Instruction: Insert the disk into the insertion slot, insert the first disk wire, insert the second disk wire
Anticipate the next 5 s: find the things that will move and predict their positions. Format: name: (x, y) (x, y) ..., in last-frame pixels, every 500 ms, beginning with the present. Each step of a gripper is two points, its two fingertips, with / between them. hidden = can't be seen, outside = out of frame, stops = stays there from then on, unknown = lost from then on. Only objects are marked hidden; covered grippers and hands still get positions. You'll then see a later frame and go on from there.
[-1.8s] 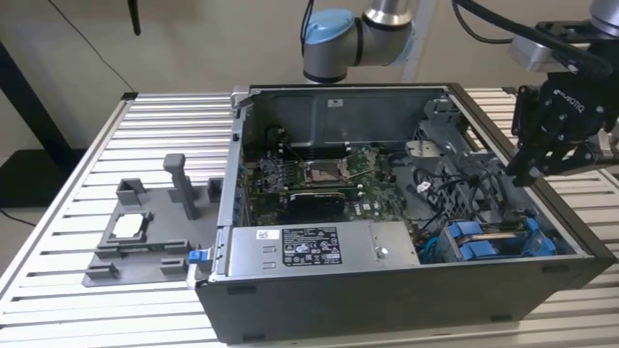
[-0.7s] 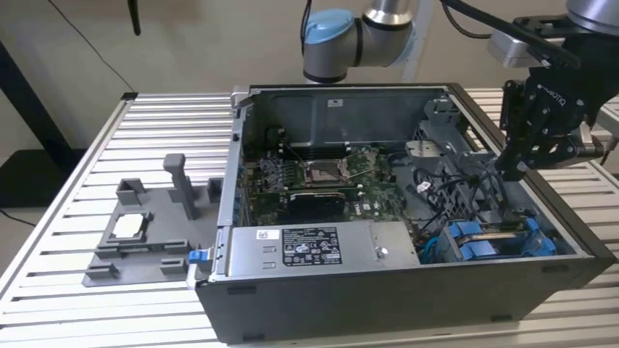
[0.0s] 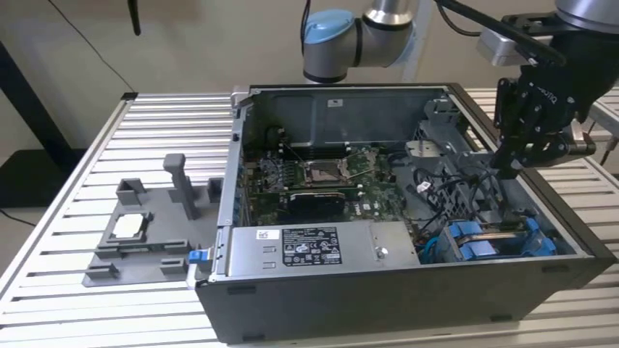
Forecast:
gripper: (493, 167)/(499, 177) (483, 168)/(489, 177) (477, 168)/(483, 177) (474, 168)/(480, 177) (473, 171)/(480, 181) (470, 173)/(477, 183) (468, 171)/(475, 180) (465, 171)/(472, 180) (460, 173)/(467, 182) stops

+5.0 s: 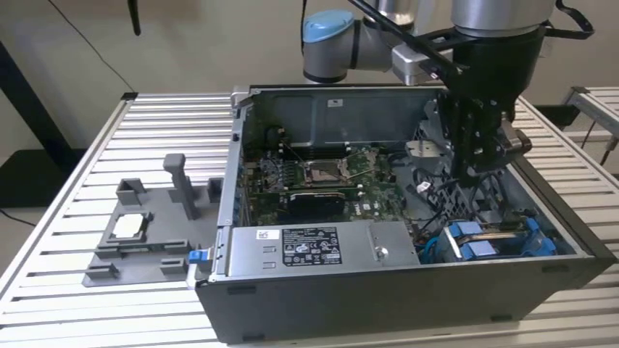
gripper: (459, 177)/(466, 185) (459, 178)/(467, 186) (458, 177)/(466, 186) (460, 180)/(464, 183) (461, 180)/(463, 183) (462, 183)/(465, 186) (468, 193)/(471, 196) (468, 193)/(471, 197) (463, 185)/(465, 189) (466, 188)/(469, 191) (471, 192)/(473, 195)

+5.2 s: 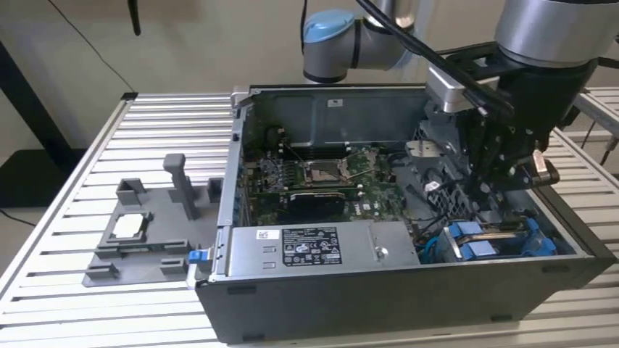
gripper: (472, 193)/(475, 197) (479, 197)/(481, 200) (486, 200)/(489, 204) (493, 203)/(496, 207) (494, 203)/(497, 207) (494, 204)/(497, 208) (495, 204)/(497, 208) (494, 206)/(496, 210) (493, 209)/(496, 213) (491, 212)/(494, 215) (490, 215)/(492, 219)

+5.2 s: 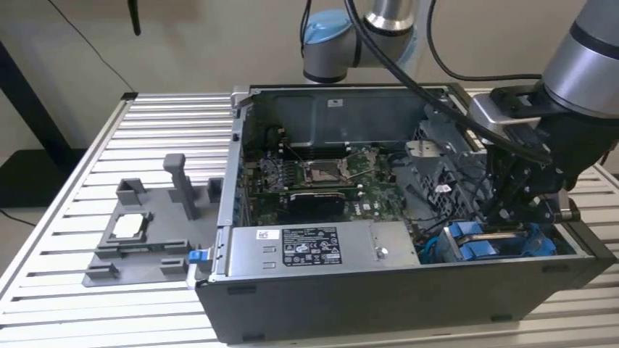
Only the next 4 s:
gripper: (490, 216)/(492, 220) (490, 217)/(493, 221) (490, 218)/(492, 222) (489, 219)/(491, 223) (488, 218)/(492, 225) (489, 214)/(494, 224) (493, 209)/(498, 218) (496, 205)/(501, 214) (496, 204)/(501, 214)

